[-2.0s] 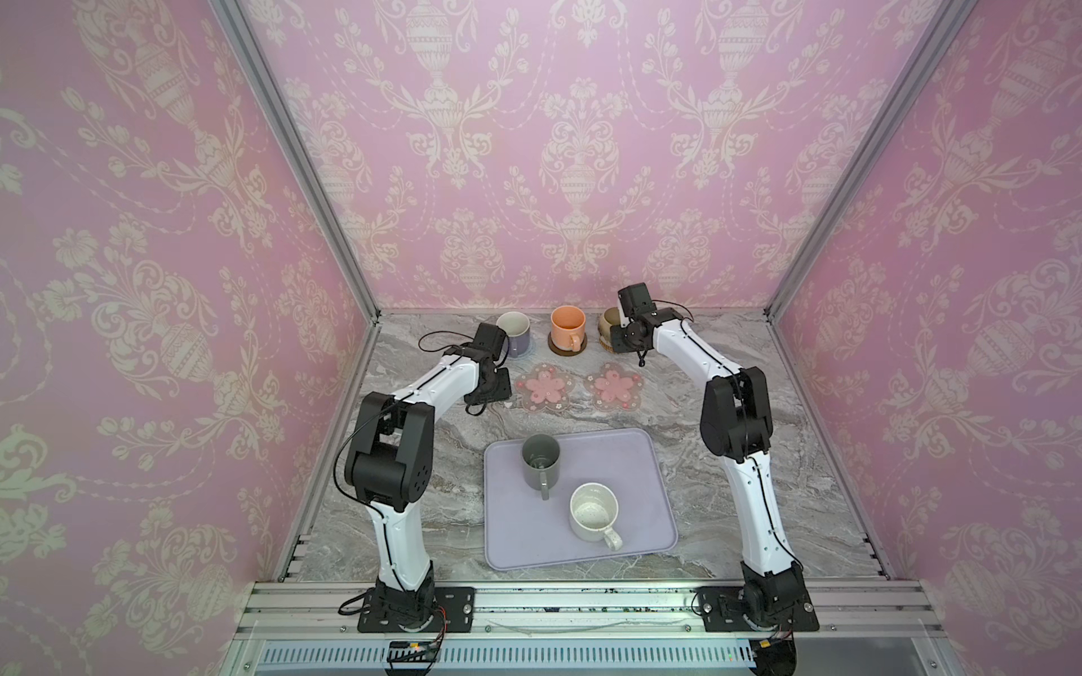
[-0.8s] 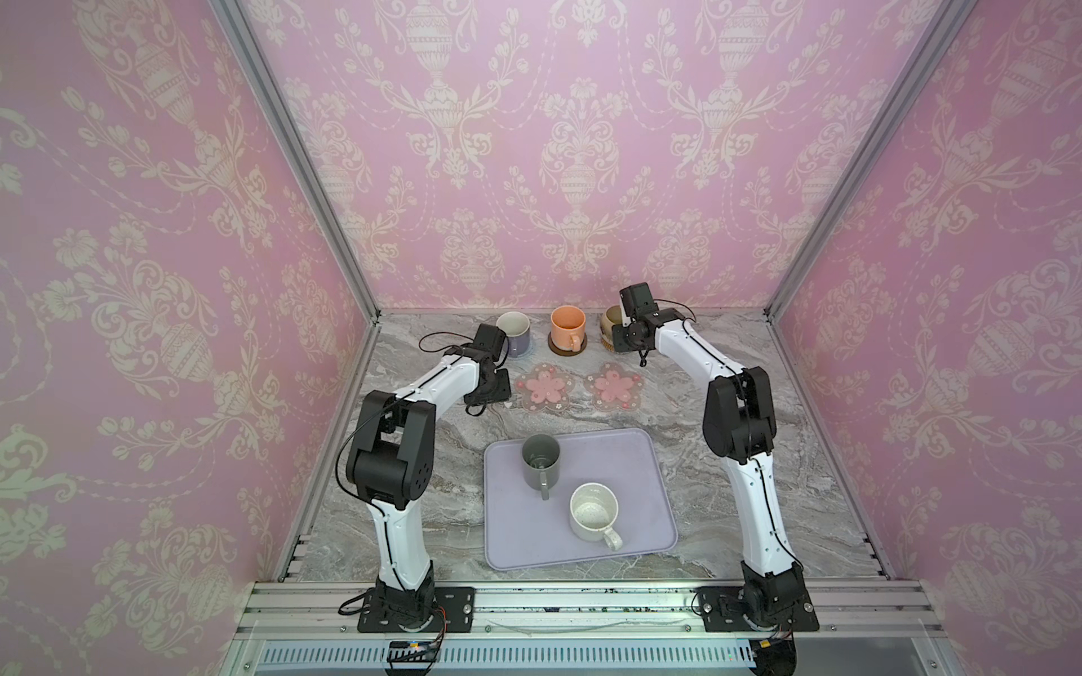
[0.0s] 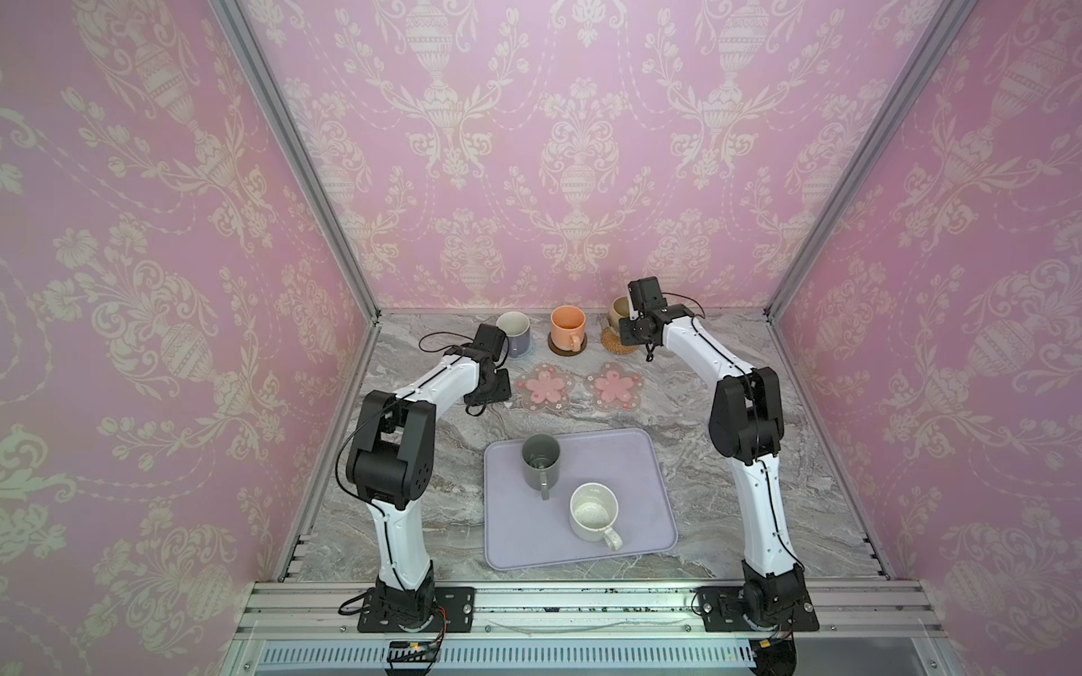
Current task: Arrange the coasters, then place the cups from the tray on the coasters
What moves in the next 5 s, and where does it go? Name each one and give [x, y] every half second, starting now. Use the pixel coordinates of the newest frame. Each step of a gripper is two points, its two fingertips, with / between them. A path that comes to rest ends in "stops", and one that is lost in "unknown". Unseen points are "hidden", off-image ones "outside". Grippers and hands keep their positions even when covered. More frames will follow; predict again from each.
robot's left gripper: [486, 398]/[502, 395] [486, 396]/[502, 393] [486, 396]/[503, 393] [488, 397]/[504, 394] [488, 397]/[504, 394] [486, 397]/[502, 394] [476, 419]/[495, 416] [479, 453]/[499, 451] [475, 480]/[495, 478] [475, 491]/[495, 490] [480, 482]/[500, 480]
robot's right gripper: [631, 331]/[636, 331] [630, 333]/[635, 332] [629, 338]/[635, 337] [629, 341]/[634, 340] [626, 348]/[636, 347] [634, 344]/[647, 343] [648, 373]/[663, 371] [674, 406]/[692, 404] [671, 447]/[687, 446] [642, 471]/[657, 466] [625, 508]/[636, 500]

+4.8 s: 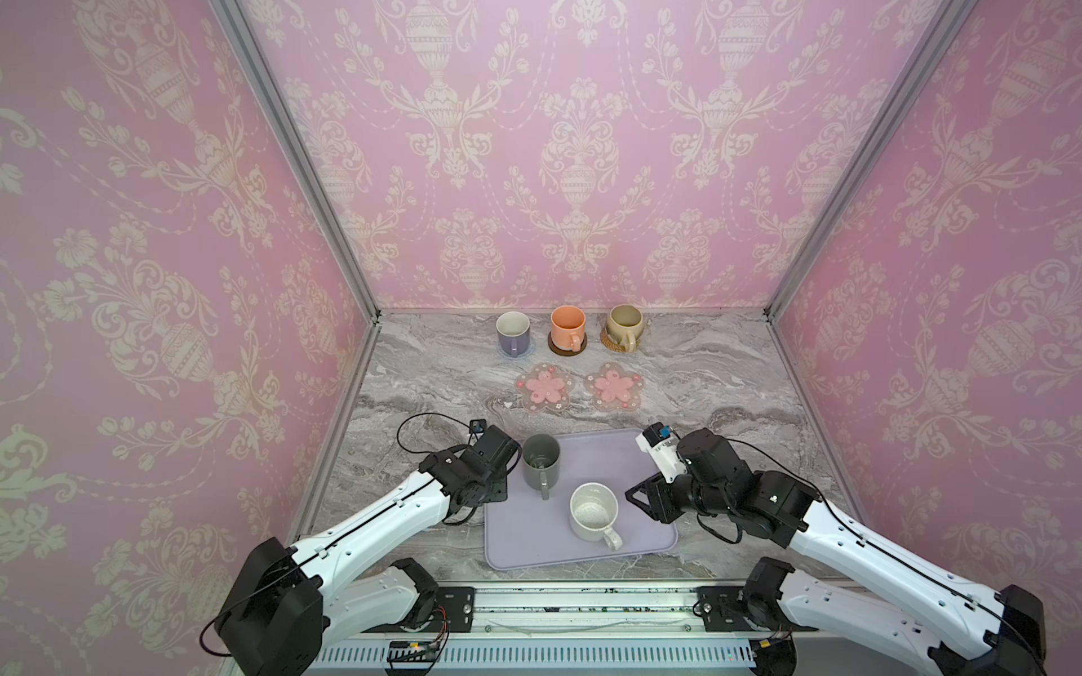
white mug: [593, 512] [593, 512] [593, 512] [593, 512] [596, 514] [600, 515] [600, 515] [600, 515] [600, 515] [604, 504] [611, 497]
robot's right gripper: [627, 495]/[639, 488] [621, 528]/[630, 521] [618, 542]/[620, 540] [609, 554]/[610, 553] [614, 546]/[616, 543] [625, 539]/[628, 537] [633, 532]/[646, 521] [627, 535]/[639, 522] [622, 534]/[631, 523] [620, 529]/[626, 523] [629, 517]/[635, 511]

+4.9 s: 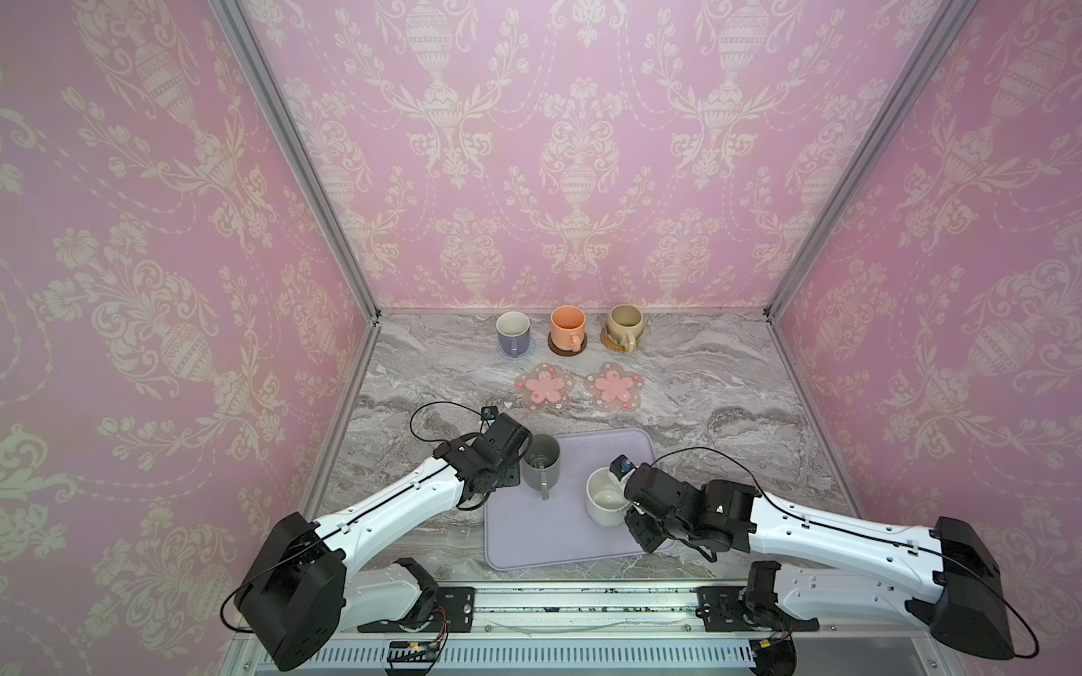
white mug: [610, 497] [615, 495] [614, 495] [614, 493] [615, 487] [621, 461] [628, 434] [624, 404] [621, 384] [622, 376] [622, 373]
robot's left gripper: [491, 469]/[510, 468] [488, 475]/[507, 474] [488, 474]/[507, 473] [488, 474]/[507, 473] [488, 474]/[507, 473] [487, 475]/[507, 473] [481, 476]/[501, 475] [477, 476]/[497, 474] [466, 480]/[486, 476] stops
robot's right gripper: [627, 519]/[633, 513] [632, 516]/[638, 511] [628, 525]/[639, 515] [628, 522]/[636, 517] [630, 516]/[636, 511] [646, 490]/[653, 487] [641, 462]/[648, 459] [631, 421]/[638, 418] [626, 403]/[633, 401] [627, 395]/[634, 394] [625, 390]/[632, 388]

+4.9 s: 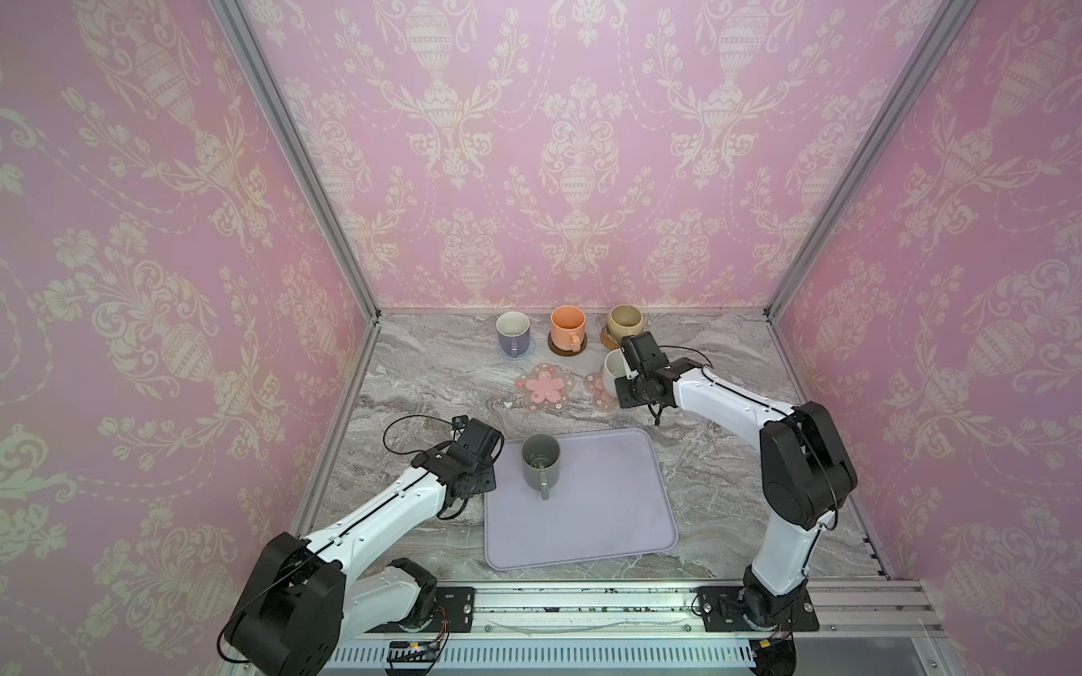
robot's left gripper: [465, 479]/[484, 475] [465, 478]/[485, 475] [466, 478]/[485, 475] [466, 477]/[485, 474] [466, 476]/[486, 472] [466, 475]/[486, 471] [467, 477]/[487, 473] [469, 482]/[489, 478] [484, 477]/[504, 475] [506, 471]/[526, 470] [520, 471]/[541, 471]
robot's right gripper: [626, 391]/[632, 390] [624, 389]/[630, 388] [624, 393]/[630, 392] [625, 393]/[631, 392] [623, 392]/[630, 391] [622, 393]/[631, 391] [624, 386]/[637, 385] [648, 410]/[663, 409] [662, 417]/[678, 416] [666, 421]/[682, 420] [668, 423]/[686, 422]

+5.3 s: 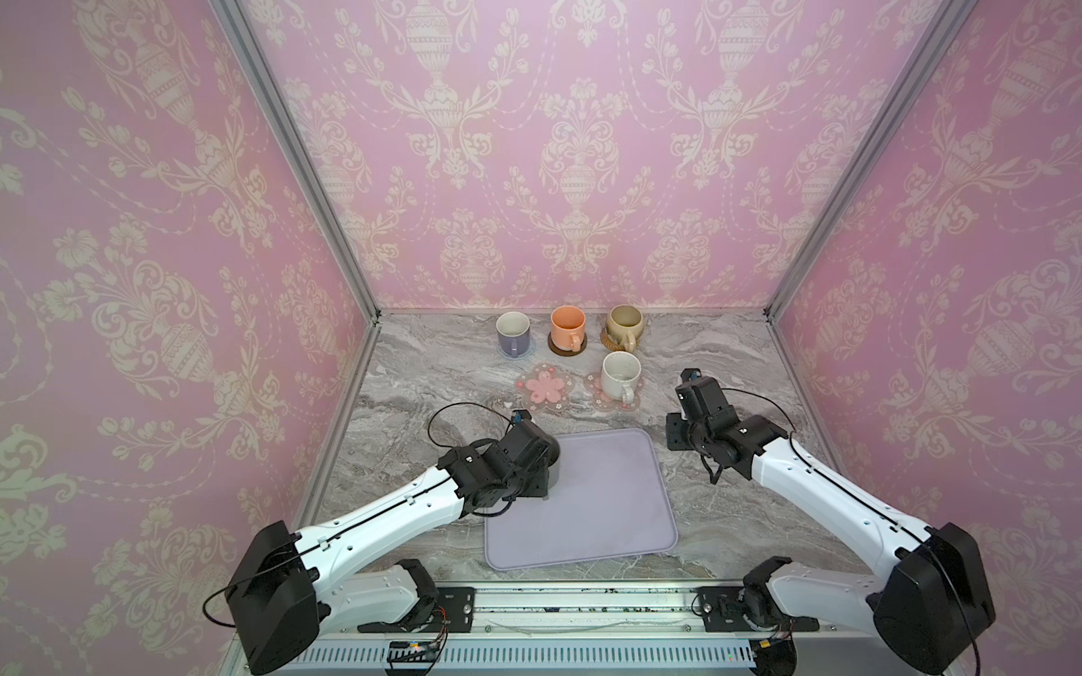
robot's left gripper: [527, 476]/[548, 476] [534, 480]/[555, 480] [529, 482]/[550, 482] [520, 482]/[539, 484] [523, 483]/[542, 485] [530, 483]/[536, 484] [532, 482]/[537, 483] [540, 463]/[546, 465] [533, 428]/[539, 428] [537, 408]/[542, 409] [540, 395]/[545, 396]
robot's right gripper: [669, 426]/[687, 425] [671, 428]/[689, 428] [672, 431]/[691, 430] [672, 432]/[691, 431] [672, 432]/[692, 431] [672, 432]/[692, 431] [676, 434]/[697, 433] [686, 438]/[709, 438] [695, 445]/[719, 444] stops

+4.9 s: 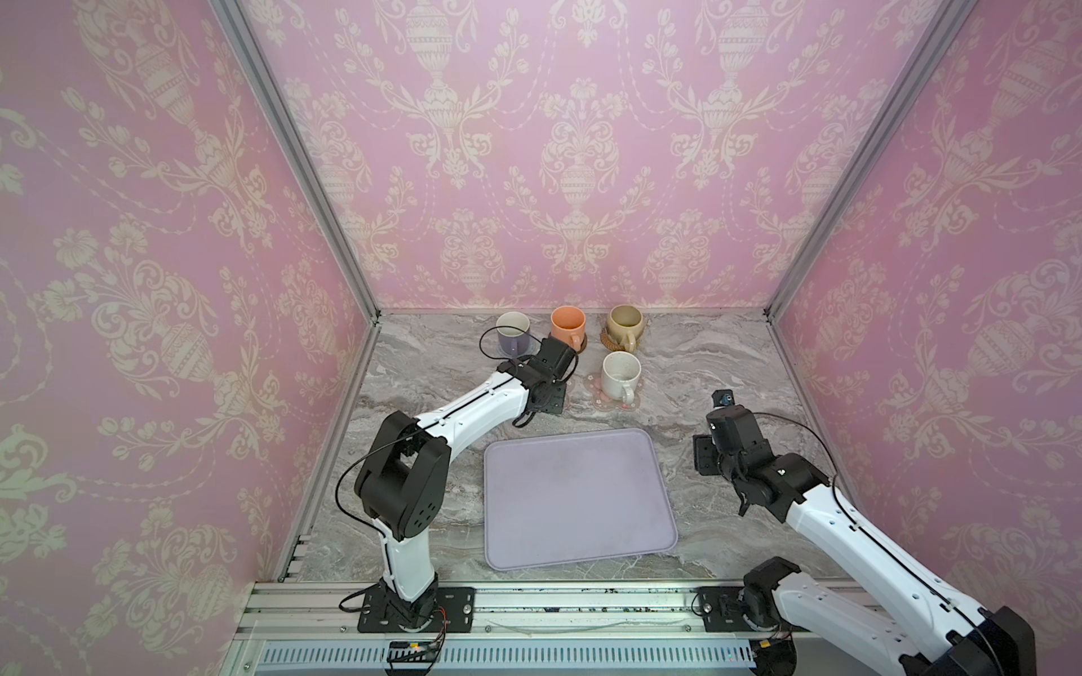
robot's left gripper: [540, 397]/[545, 397] [541, 394]/[546, 395] [542, 393]/[547, 394] [542, 392]/[547, 393] [542, 394]/[547, 394] [539, 394]/[548, 395] [541, 396]/[552, 397] [542, 395]/[555, 396] [544, 401]/[557, 401] [536, 387]/[551, 386] [509, 404]/[525, 403]

